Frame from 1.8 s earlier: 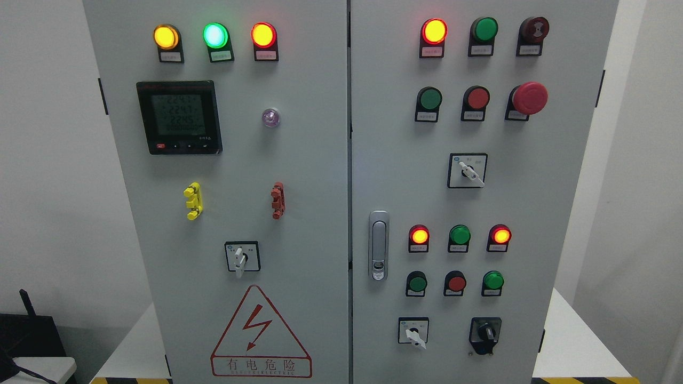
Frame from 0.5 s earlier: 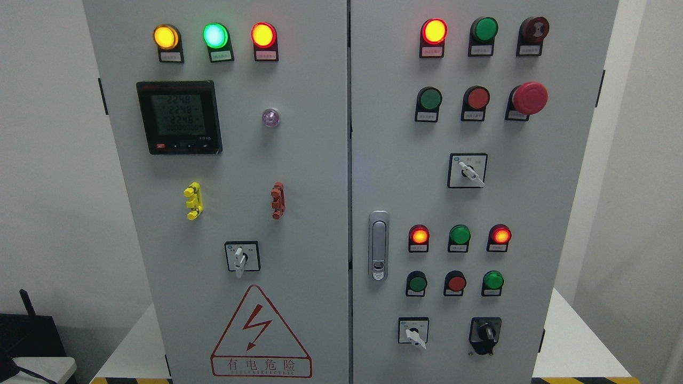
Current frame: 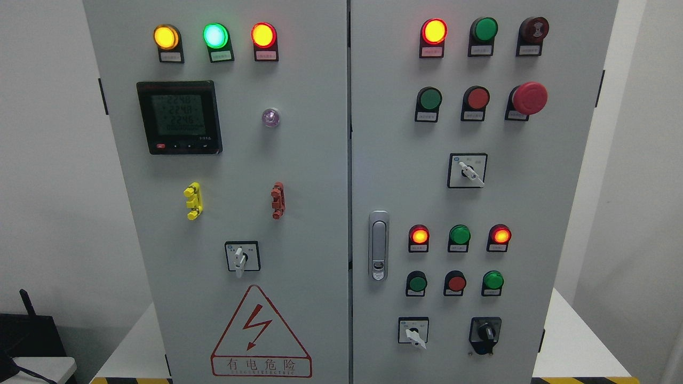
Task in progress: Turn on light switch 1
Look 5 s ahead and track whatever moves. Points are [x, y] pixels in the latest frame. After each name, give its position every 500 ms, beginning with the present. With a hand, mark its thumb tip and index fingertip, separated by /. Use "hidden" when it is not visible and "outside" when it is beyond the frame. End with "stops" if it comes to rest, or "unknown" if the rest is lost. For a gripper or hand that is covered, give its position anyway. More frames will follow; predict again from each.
dark grey robot hand: outside outside outside outside outside outside outside outside [242, 368]/[233, 365] [256, 344]/[243, 344] [262, 323]/[246, 326]

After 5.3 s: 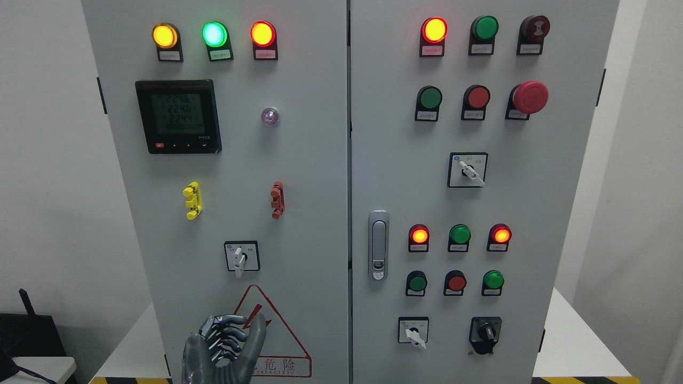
dark grey robot hand: [260, 315]/[244, 320] [253, 300]/[237, 304] [249, 283]/[233, 288] [244, 272]/[229, 280] [244, 266]/[229, 273] [245, 261]/[232, 270] [246, 259]/[233, 269] stops

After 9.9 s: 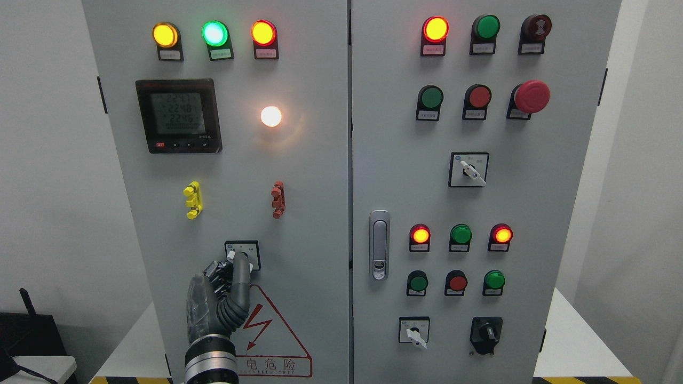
dark grey robot hand: [241, 254]/[233, 259] [239, 253]/[231, 261] [237, 253]/[230, 264] [237, 253]/[229, 265] [239, 254]/[229, 265] [238, 265]/[229, 277] [238, 282]/[228, 290] outside outside outside outside

